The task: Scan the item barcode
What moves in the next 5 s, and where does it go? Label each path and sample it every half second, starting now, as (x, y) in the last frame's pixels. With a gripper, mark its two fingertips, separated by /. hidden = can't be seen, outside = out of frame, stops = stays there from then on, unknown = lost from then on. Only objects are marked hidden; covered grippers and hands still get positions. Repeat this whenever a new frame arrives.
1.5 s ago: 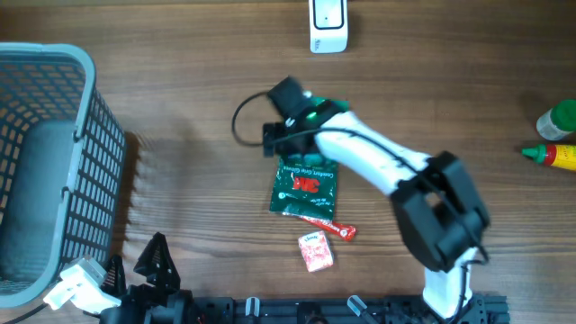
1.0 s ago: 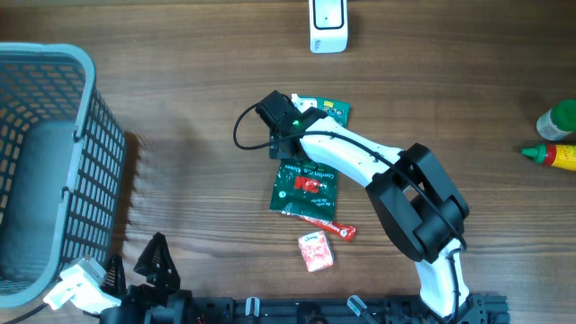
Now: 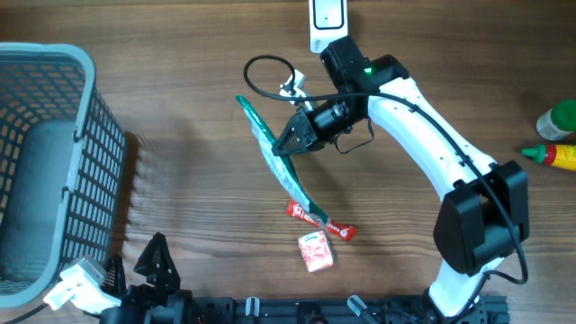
green 3M gloves packet: (282, 160) (286, 164) (291, 168) (298, 165) (303, 157) (304, 148) (300, 136) (298, 130) (302, 129) (313, 125) (328, 121)
robot's left gripper: (119, 254)/(160, 234) (119, 254)/(160, 234) (119, 254)/(160, 234) (132, 241)/(171, 229) (190, 204)/(205, 194) (229, 184)/(225, 176) (231, 179)/(223, 171) (265, 151)/(271, 134) (276, 118)/(275, 115) (288, 139)/(289, 124) (283, 132)/(280, 115)
robot's right gripper: (273, 152)/(274, 152) (280, 171)/(280, 171) (287, 166)/(287, 166) (290, 155)/(290, 156) (298, 141)/(298, 141) (297, 125)/(297, 125) (293, 113)/(293, 114) (292, 109)/(292, 109) (292, 108)/(292, 109) (321, 87)/(321, 87) (318, 87)/(318, 87)

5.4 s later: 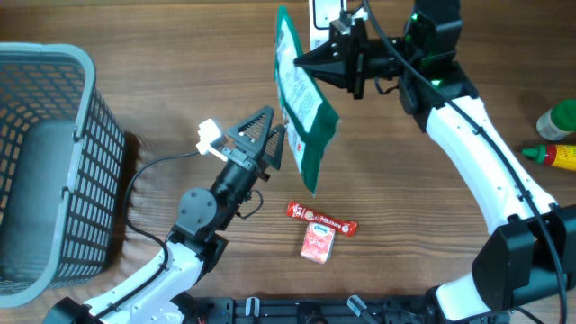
green 3M gloves packet: (304, 99) (293, 104) (293, 103) (281, 113) (300, 123) (312, 136) (308, 148) (296, 129) (303, 123) (325, 143) (348, 166)
robot's left gripper: (281, 125)/(271, 109) (284, 124)/(260, 105) (271, 113)/(235, 101) (278, 114)/(243, 102) (264, 108)/(263, 108) (295, 124)/(295, 124) (296, 154)/(296, 154) (277, 124)/(277, 124) (276, 122)/(277, 124) (276, 141)/(292, 145) (235, 174)/(271, 181)
robot's right gripper: (296, 65)/(296, 66) (286, 70)/(286, 71) (286, 70)/(286, 71) (269, 76)/(269, 77) (315, 50)/(315, 57) (348, 72)/(358, 97) (321, 117)/(334, 127) (315, 128)/(322, 129) (303, 138)/(303, 138) (329, 161)/(329, 161) (349, 184)/(349, 184)

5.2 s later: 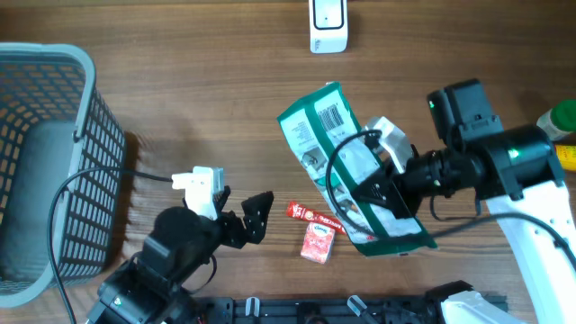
green 3M gloves packet: (354, 171) (352, 118) (360, 49) (372, 20) (384, 21) hidden hidden hidden (538, 75) stops
pink tissue pack: (318, 243) (318, 243) (318, 243) (318, 243) (318, 243) (318, 243) (318, 243) (318, 243) (318, 243) (316, 241) (306, 230)
robot's left gripper: (228, 189)/(269, 195) (217, 198)/(260, 201) stops
robot's right gripper: (355, 195)/(355, 195) (346, 183)/(346, 182) (369, 75)/(370, 75) (384, 43)/(385, 43) (382, 27)/(383, 26) (520, 42)/(521, 41) (548, 78)/(574, 93) (530, 7)/(566, 41) (355, 182)/(385, 200) (326, 234)/(338, 241) (319, 239)/(319, 239)

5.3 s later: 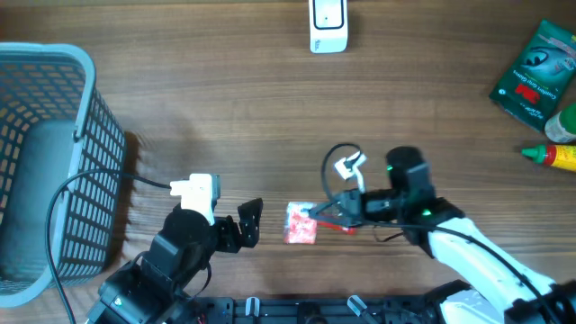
pink tissue pack: (301, 223) (308, 222) (315, 221) (331, 165) (349, 96) (362, 28) hidden hidden hidden hidden (522, 117)
robot's right gripper: (310, 216)/(310, 216) (324, 207)/(324, 207) (326, 207)/(325, 207) (331, 196)/(331, 195) (354, 113)/(354, 113) (378, 18)/(379, 17) (348, 5)/(348, 4) (350, 2)/(350, 1) (486, 39)/(487, 39) (516, 89)/(555, 113) (381, 104)/(424, 103)

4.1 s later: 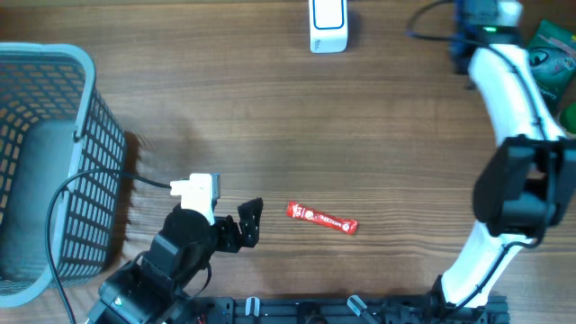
red Nescafe stick sachet: (322, 219) (322, 219) (322, 219) (322, 219) (335, 202) (344, 190) (341, 189) (322, 186) (298, 183) (303, 174) (290, 179)
robot's right gripper: (509, 65)/(510, 65) (504, 88)/(544, 113) (344, 142)/(382, 131) (305, 224)/(339, 209) (330, 217)/(331, 217) (334, 179)/(361, 179) (330, 191)/(346, 190) (314, 183)/(314, 183) (285, 183)/(285, 183) (320, 166)/(320, 166) (285, 178)/(286, 179)

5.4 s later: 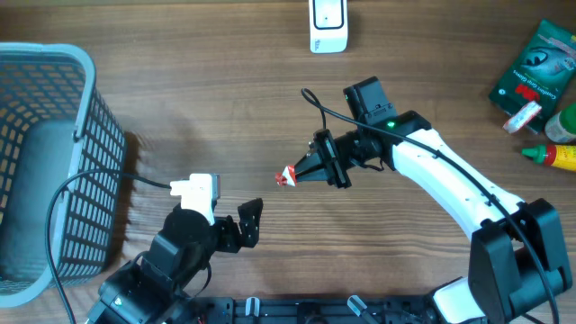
red Nescafe stick sachet: (286, 177) (312, 170) (322, 173) (314, 134) (324, 100) (320, 63) (318, 40) (411, 73) (506, 111) (512, 116) (512, 116)
pink tissue pack: (522, 117) (522, 117) (522, 117) (522, 117) (522, 117) (522, 117) (522, 117) (522, 118) (523, 122) (531, 133) (531, 133)
robot's right gripper: (283, 179)/(283, 180) (307, 165)/(307, 166) (321, 176)/(322, 177) (313, 143)/(313, 144) (325, 96)/(325, 96) (319, 66)/(320, 66) (315, 33)/(316, 33) (397, 40)/(398, 41) (510, 100)/(530, 113) (540, 9)/outside (526, 105)/outside

